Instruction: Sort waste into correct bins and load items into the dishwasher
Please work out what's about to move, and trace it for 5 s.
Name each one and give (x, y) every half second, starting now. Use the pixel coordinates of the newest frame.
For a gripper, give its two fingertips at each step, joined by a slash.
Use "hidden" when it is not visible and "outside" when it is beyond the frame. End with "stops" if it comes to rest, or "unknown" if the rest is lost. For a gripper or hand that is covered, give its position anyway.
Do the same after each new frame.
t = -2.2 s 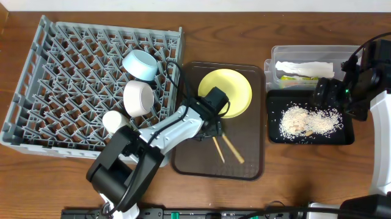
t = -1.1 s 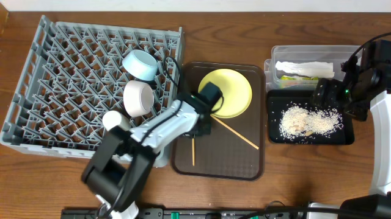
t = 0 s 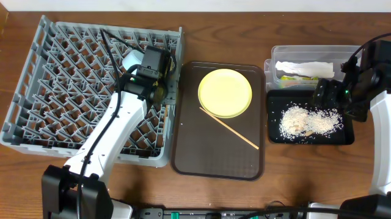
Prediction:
wooden chopstick: (229, 128) (229, 128) (229, 128) (225, 133) (214, 136) (197, 128) (186, 117) (176, 113) (166, 109) stops
robot's left gripper: (158, 91)/(175, 94) (208, 116)/(227, 114) (211, 127)/(231, 123) (210, 129)/(229, 126) (205, 129)/(209, 129) (191, 117)/(192, 117) (180, 90)/(182, 91) (158, 74)/(169, 77) (188, 77)/(209, 89) (232, 101)/(244, 121) (229, 118)/(234, 125)

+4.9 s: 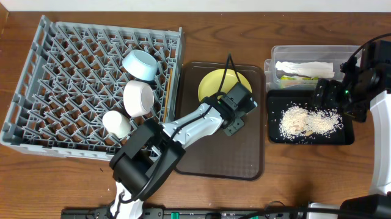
yellow plate: (225, 93) (220, 101) (218, 85) (181, 54) (167, 57) (171, 57) (173, 61) (169, 69) (168, 74) (168, 79) (167, 81)
robot's left gripper: (228, 115)/(234, 125) (236, 125)/(236, 126) (235, 100)/(235, 100) (192, 56)/(193, 56) (178, 52)/(179, 52) (180, 49)/(181, 49) (176, 52)/(179, 52) (151, 49)/(174, 50) (117, 115)/(145, 114) (106, 127)/(137, 126) (97, 140)/(130, 139)
robot's right gripper: (311, 100)/(340, 111) (311, 100)/(340, 111) (311, 100)/(340, 111) (311, 100)/(340, 111) (311, 100)/(340, 111) (311, 100)/(340, 111) (311, 100)/(340, 112) (308, 94)/(339, 107) (292, 84)/(323, 88) (299, 98)/(335, 101) (297, 139)/(333, 142)

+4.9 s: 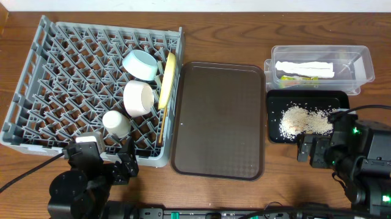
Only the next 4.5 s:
robot's left gripper: (97, 140)/(130, 139) (97, 140)/(130, 139) (98, 140)/(131, 140) (98, 140)/(131, 140) (98, 140)/(131, 140) (98, 143)/(130, 143) (107, 130)/(136, 128) (109, 125)/(137, 124) stops
robot's right gripper: (297, 137)/(333, 140) (300, 129)/(337, 131) (291, 119)/(330, 113) (281, 128)/(315, 122) stops

